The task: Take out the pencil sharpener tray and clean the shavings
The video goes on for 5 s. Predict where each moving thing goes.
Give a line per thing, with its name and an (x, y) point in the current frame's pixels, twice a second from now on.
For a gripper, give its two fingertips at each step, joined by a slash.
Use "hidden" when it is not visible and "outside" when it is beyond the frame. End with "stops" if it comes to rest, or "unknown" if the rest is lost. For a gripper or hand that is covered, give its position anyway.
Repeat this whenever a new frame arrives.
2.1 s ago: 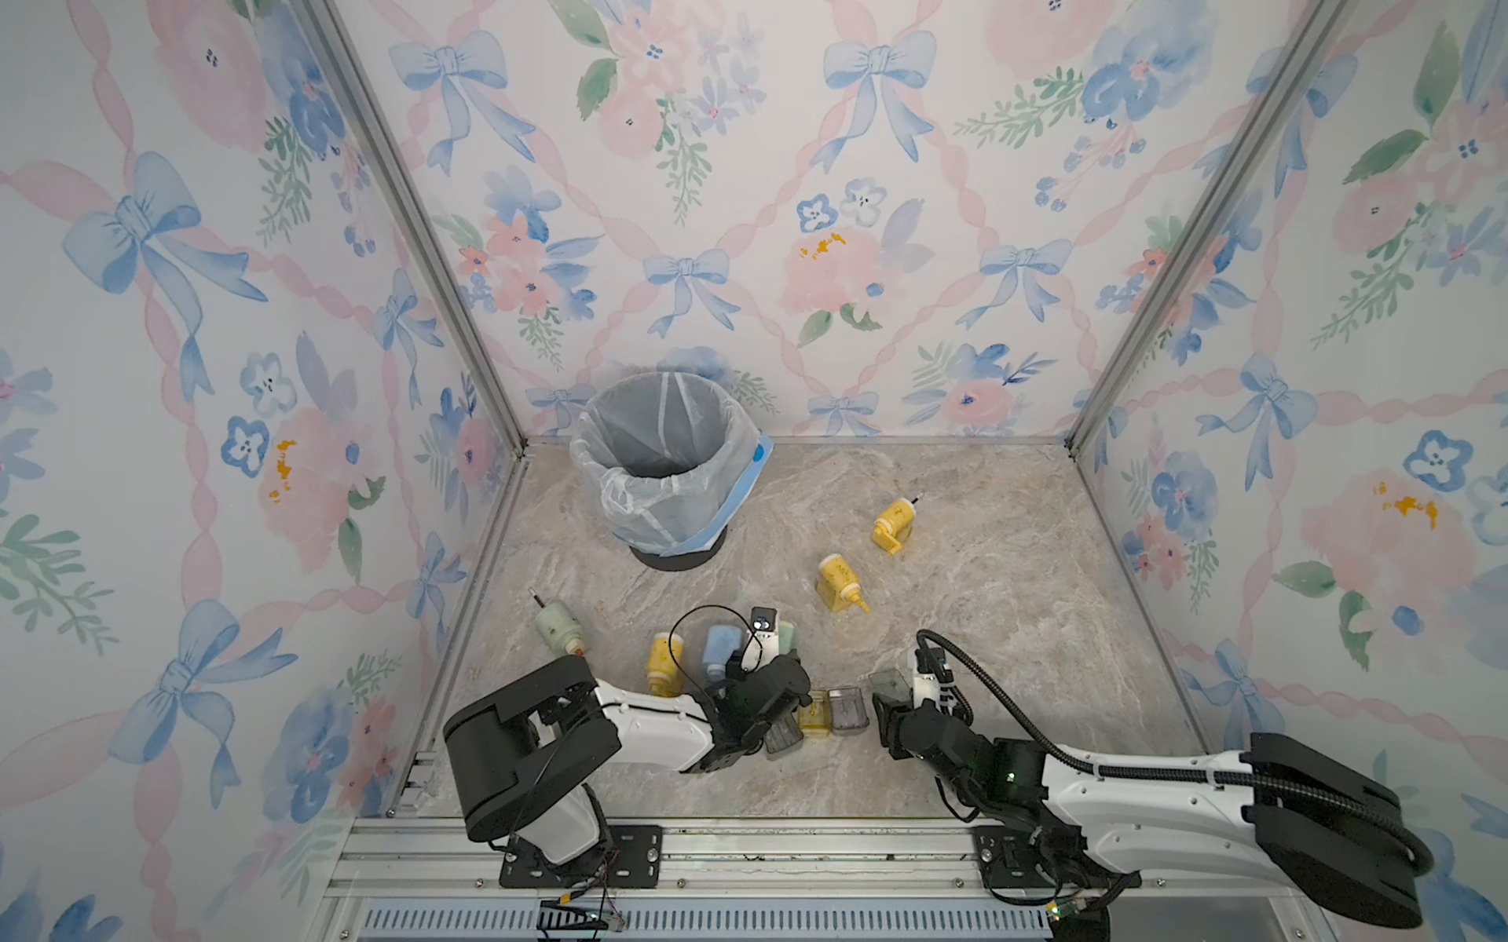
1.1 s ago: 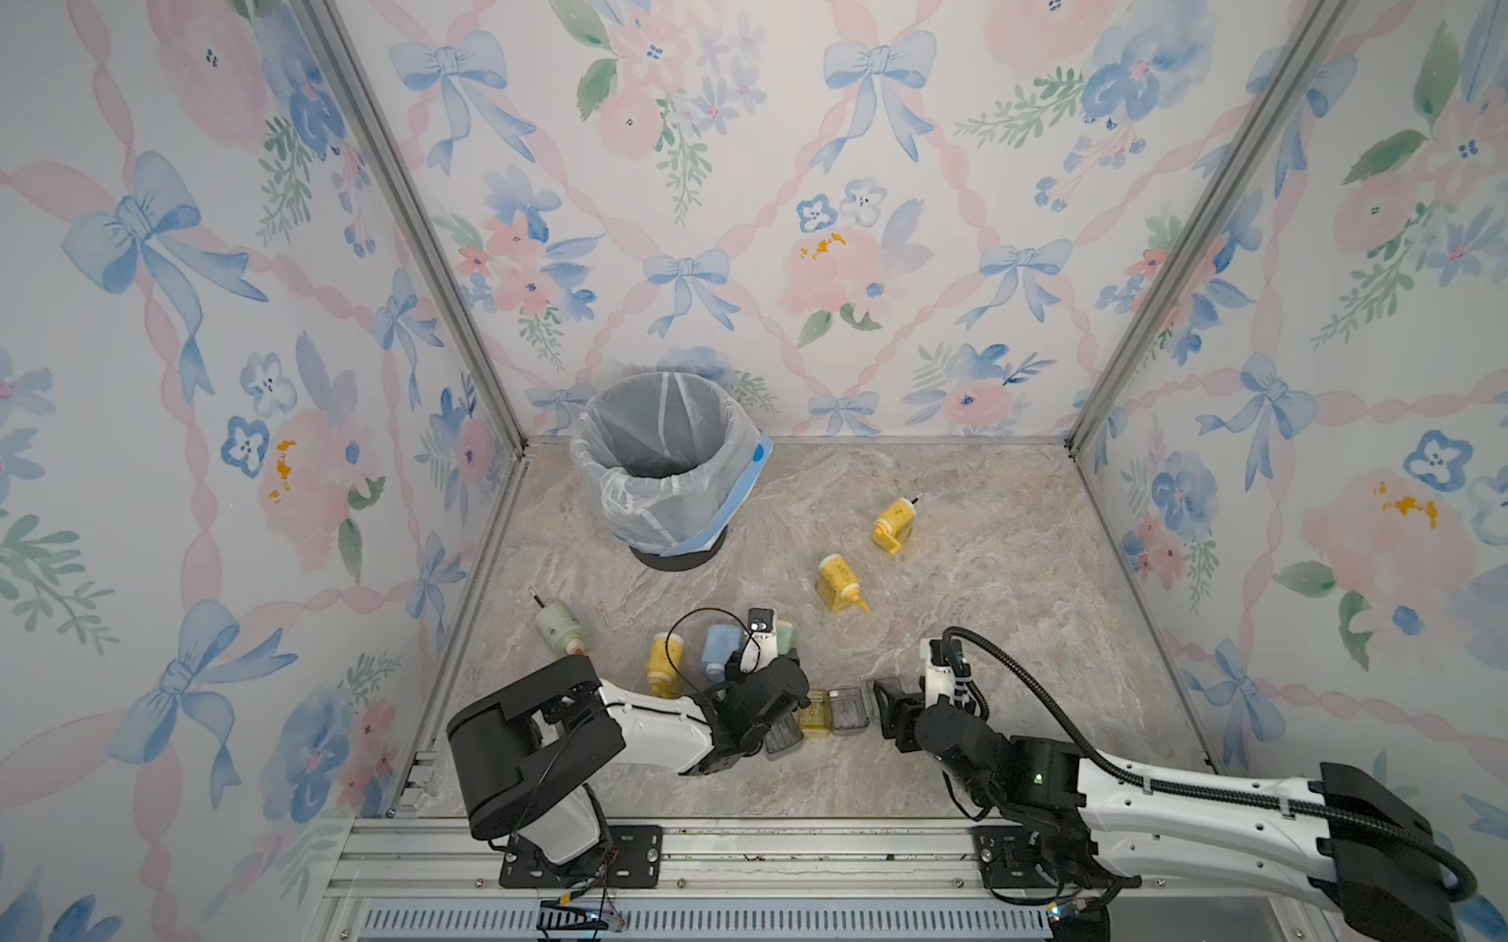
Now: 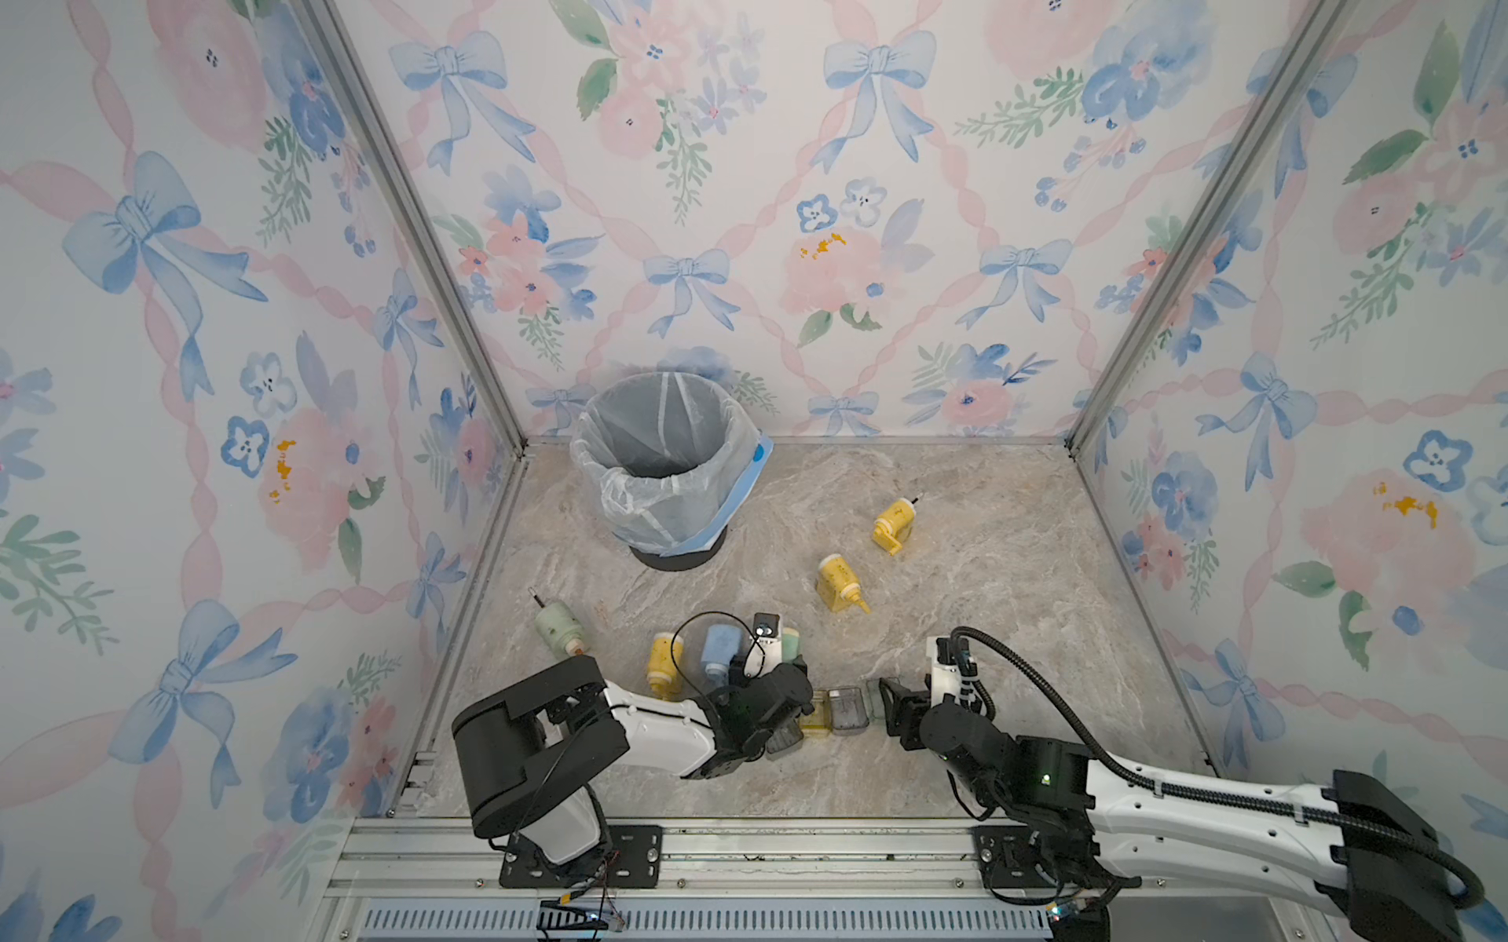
robot's left gripper: (760, 653)/(800, 659) (767, 641)/(807, 648) (770, 621)/(814, 629) (787, 588)/(851, 599) (812, 574)/(878, 585) (847, 566)/(915, 573) (861, 576)/(926, 573) (836, 581)/(895, 570) (815, 583)/(869, 569) (817, 574)/(866, 560) (820, 572)/(858, 562)
robot's right gripper: (881, 682)/(924, 679) (883, 682)/(926, 678) (891, 676)/(934, 674) (905, 666)/(950, 667) (931, 655)/(976, 661) (949, 656)/(995, 664) (974, 653)/(1022, 665) (1005, 646)/(1055, 660) stops

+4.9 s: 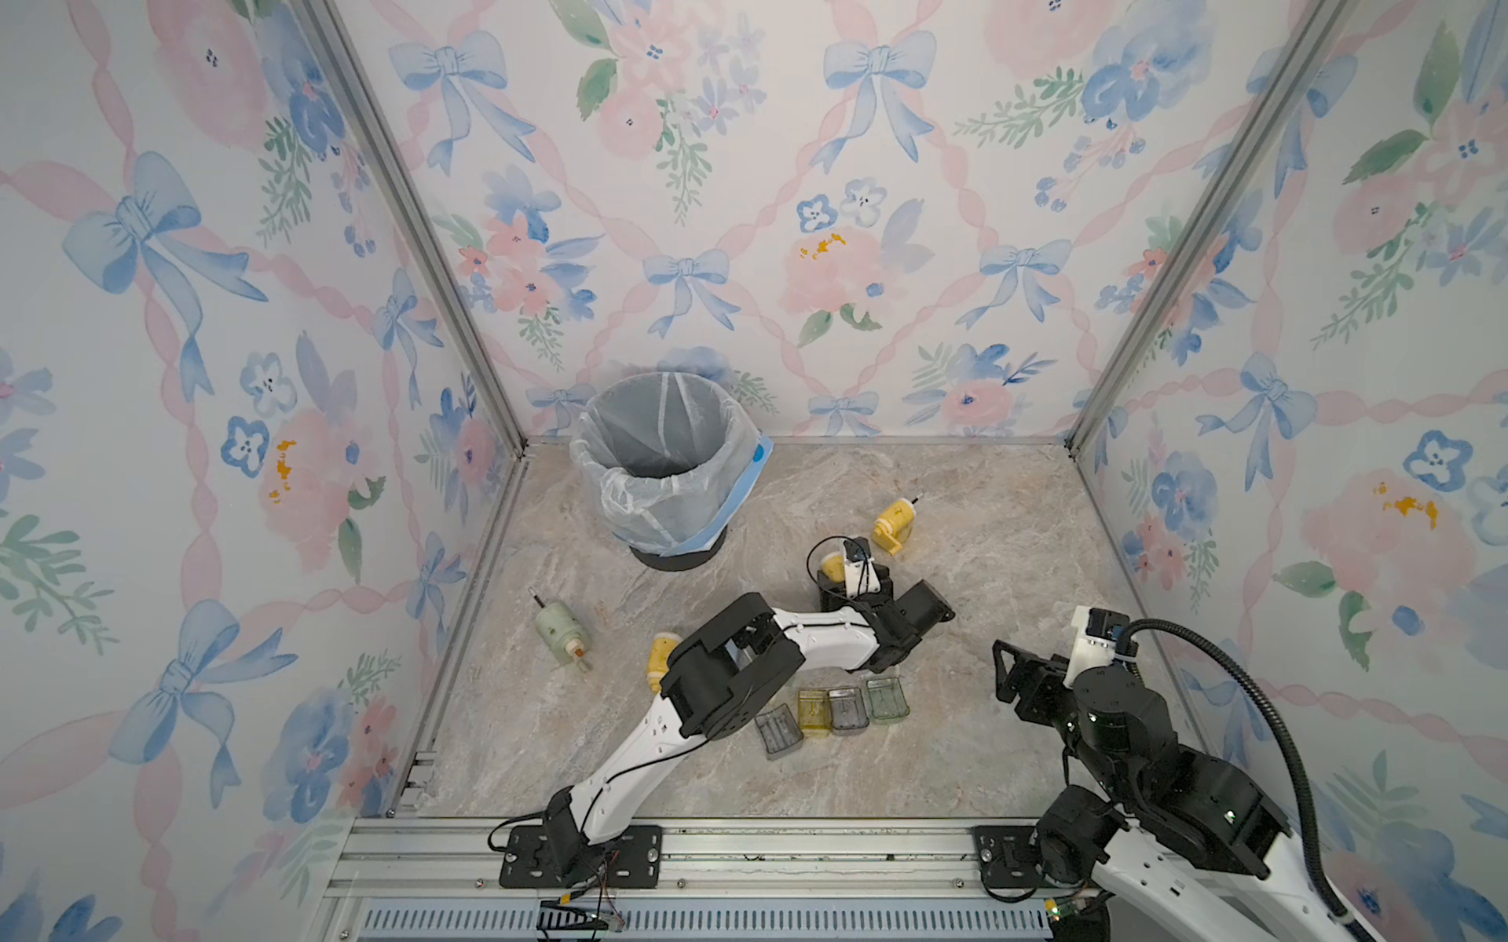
yellow pencil sharpener: (839, 577) (836, 574) (826, 574) (831, 568) (836, 559) (828, 547) (795, 561) (790, 609) (786, 642) stops
translucent yellow tray: hidden hidden hidden hidden hidden hidden (810, 576) (806, 628) (802, 664) stops
robot's left gripper: (820, 572)/(859, 562) (820, 567)/(845, 560) (808, 571)/(833, 565) (812, 566)/(838, 564) (826, 555)/(855, 558) (817, 542)/(847, 552) (798, 546)/(820, 563) (796, 588)/(809, 614) (806, 624)/(807, 653) stops
robot's right gripper: (995, 644)/(1049, 658) (992, 640)/(1045, 653) (984, 635)/(1037, 648) (980, 634)/(1033, 646) (967, 632)/(1018, 642) (949, 625)/(998, 633) (910, 613)/(948, 607) (891, 630)/(907, 605) (873, 664)/(878, 628) (828, 680)/(841, 637) (813, 675)/(825, 636)

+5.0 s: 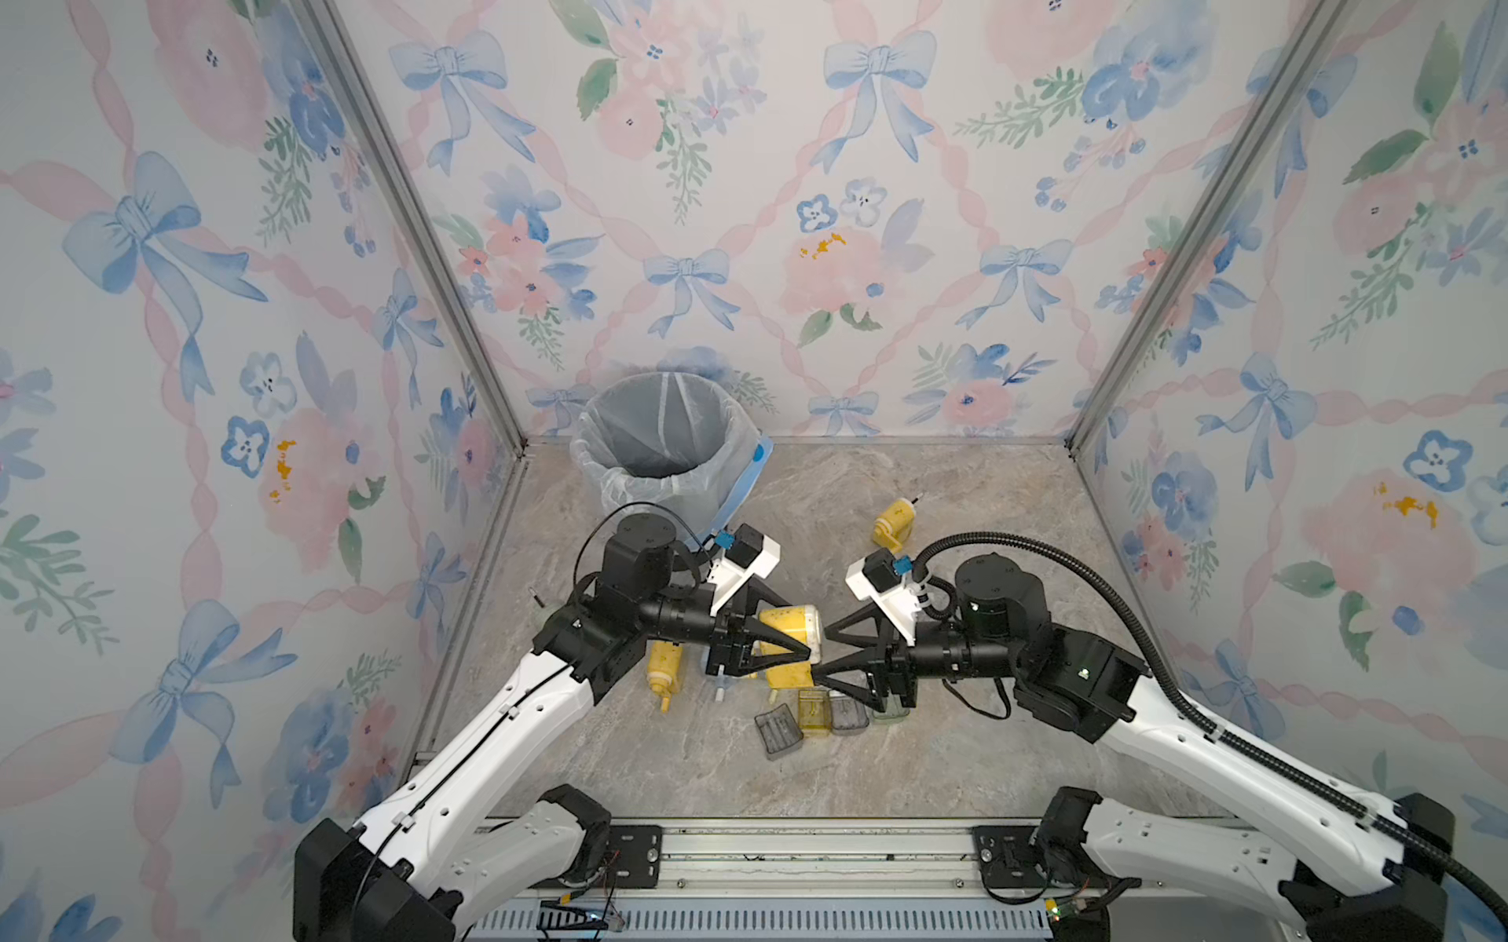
yellow pencil sharpener: (785, 645) (782, 643) (782, 640) (781, 638) (779, 638) (778, 638) (775, 634) (764, 624) (734, 601) (697, 583) (682, 582)
translucent yellow tray: (801, 669) (799, 666) (799, 664) (798, 662) (797, 662) (796, 662) (813, 650) (834, 636) (841, 605) (795, 547) (724, 489)
robot's left gripper: (806, 623)/(806, 651) (804, 619)/(805, 646) (800, 620)/(802, 647) (802, 615)/(803, 642) (800, 615)/(801, 643) (799, 615)/(800, 643) (797, 615)/(799, 640) (788, 605)/(791, 633) (737, 559)/(756, 579) (690, 566)/(717, 571) (680, 563)/(708, 568)
robot's right gripper: (813, 675)/(825, 636) (809, 668)/(817, 640) (804, 669)/(810, 641) (821, 658)/(825, 633) (817, 668)/(821, 633) (806, 666)/(810, 637) (810, 658)/(813, 633) (851, 642)/(854, 620) (863, 615)/(867, 594) (812, 545)/(817, 533) (733, 487)/(744, 484)

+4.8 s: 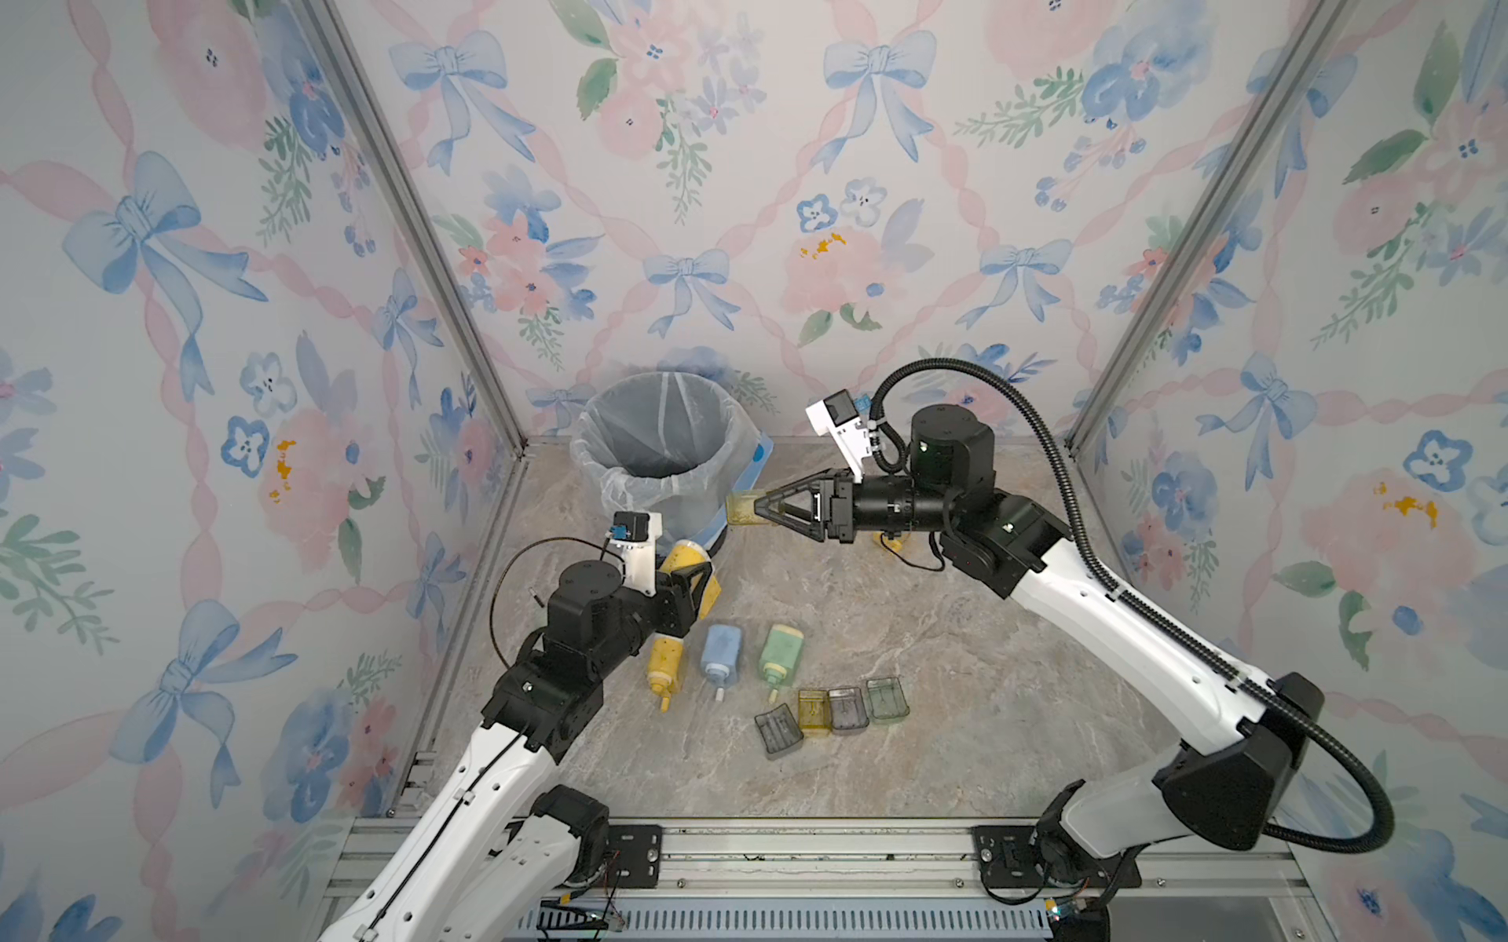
yellow pencil sharpener: (683, 582) (681, 582) (681, 582) (680, 583) (679, 586) (679, 590) (680, 591) (690, 591) (715, 586) (762, 581) (802, 592)
translucent yellow tray: (747, 509) (690, 459) (664, 431) (661, 402) (649, 371) (632, 362) (645, 374) (687, 396) (720, 412) (770, 422) (824, 452)
robot's left gripper: (679, 562)/(707, 567) (678, 562)/(705, 567) (676, 563)/(703, 567) (673, 565)/(701, 568) (668, 564)/(696, 566) (675, 576)/(705, 580) (671, 575)/(702, 578) (677, 574)/(708, 578) (705, 569)/(735, 575) (759, 566)/(787, 575) (798, 579)/(826, 589)
robot's right gripper: (757, 507)/(766, 501) (698, 456)/(711, 459) (670, 418)/(680, 433) (670, 393)/(671, 420) (658, 331)/(641, 360) (659, 370)/(639, 394) (660, 376)/(641, 402) (698, 381)/(685, 407) (734, 397)/(733, 420) (767, 423)/(773, 438) (837, 440)/(849, 447)

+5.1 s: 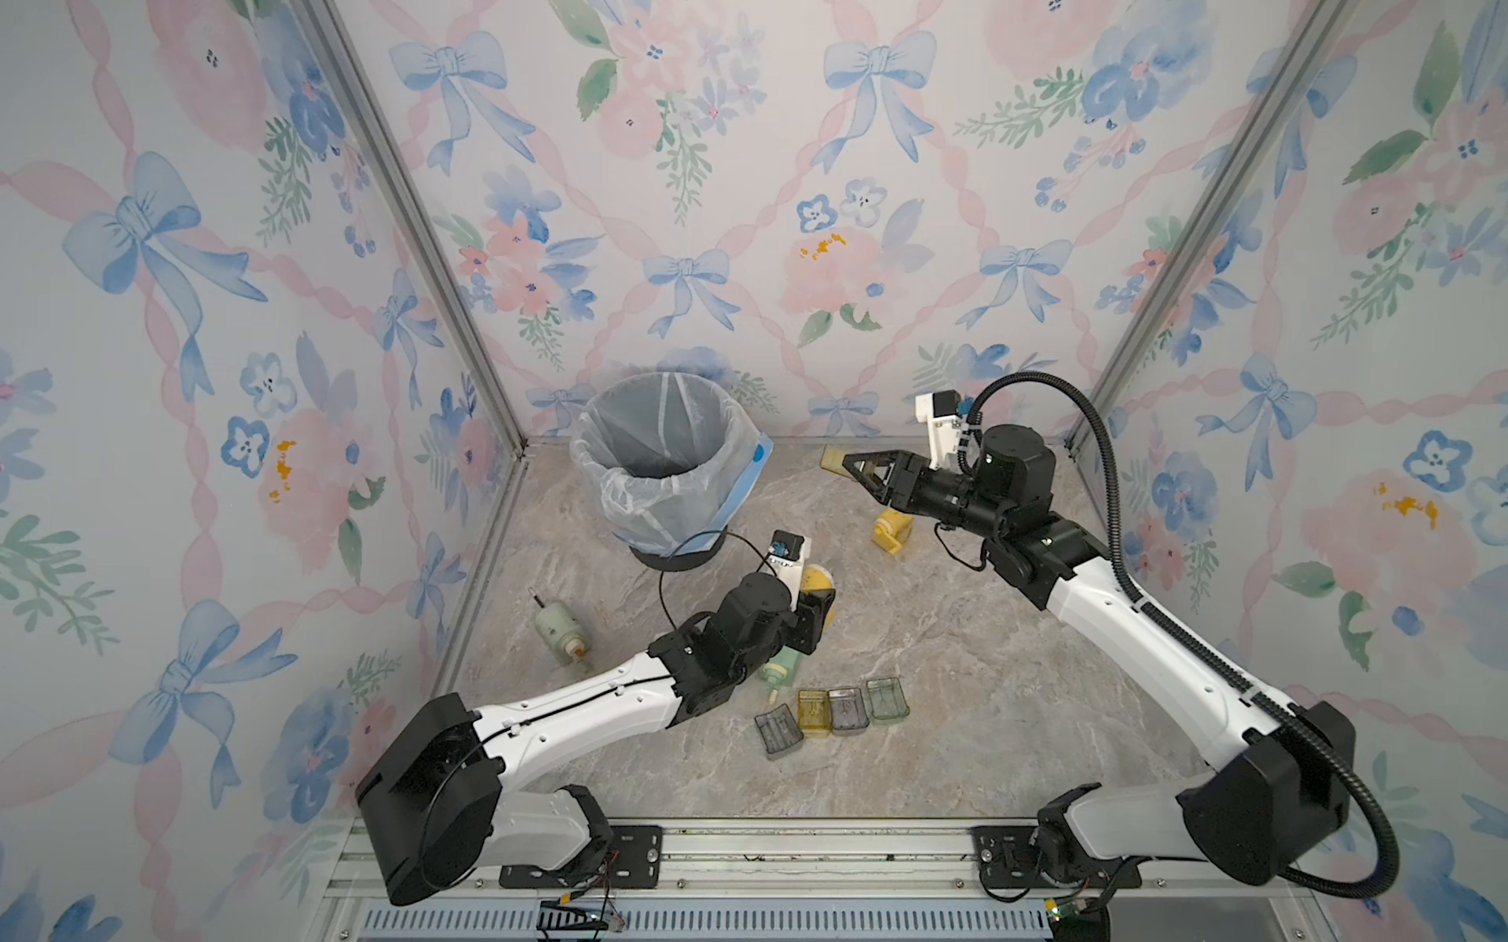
yellow pencil sharpener: (811, 596) (833, 615) (837, 624) (838, 633) (839, 639) (839, 641) (840, 642) (841, 643) (840, 640) (839, 638) hidden
translucent yellow tray: (839, 462) (897, 524) (922, 564) (942, 600) (945, 630) (938, 657) (934, 677) (929, 687) stops
robot's left gripper: (803, 583)/(831, 593) (825, 600)/(854, 611) (831, 614)/(858, 624) (829, 622)/(858, 632) (823, 622)/(851, 629) (825, 623)/(852, 631) (828, 628)/(855, 636) (830, 629)/(858, 637) (827, 625)/(855, 633) stops
robot's right gripper: (848, 459)/(862, 463) (906, 519)/(927, 520) (929, 552)/(952, 551) (951, 597)/(976, 600) (951, 630)/(976, 637) (931, 657)/(957, 663) (929, 666)/(955, 672) (917, 675)/(951, 682) (912, 675)/(951, 682) (913, 667)/(953, 675) (918, 663)/(958, 672)

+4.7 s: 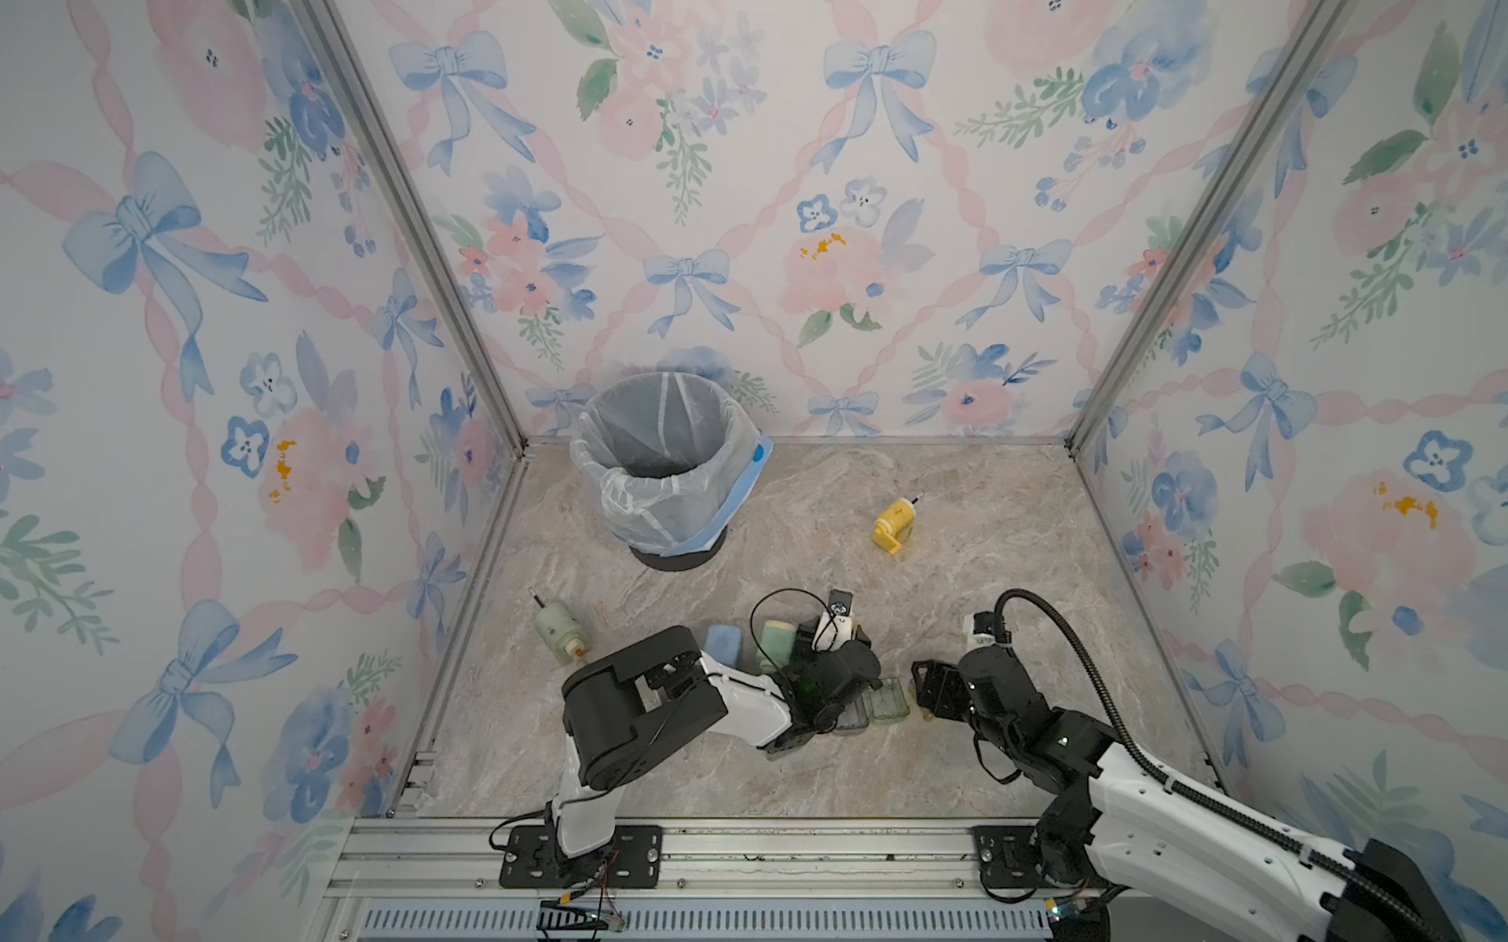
robot's left gripper: (820, 619)/(858, 628) (822, 615)/(862, 626) (819, 600)/(869, 612) (816, 579)/(872, 591) (843, 524)/(895, 543) (864, 515)/(911, 539) (871, 521)/(915, 544) (878, 511)/(921, 532) (883, 515)/(921, 530) (884, 515)/(909, 522) (885, 515)/(907, 522)
robot's right gripper: (914, 666)/(954, 675) (919, 661)/(959, 671) (921, 659)/(961, 670) (927, 655)/(967, 667) (948, 640)/(988, 654) (973, 627)/(1014, 645) (983, 630)/(1024, 650) (990, 630)/(1032, 651) stops

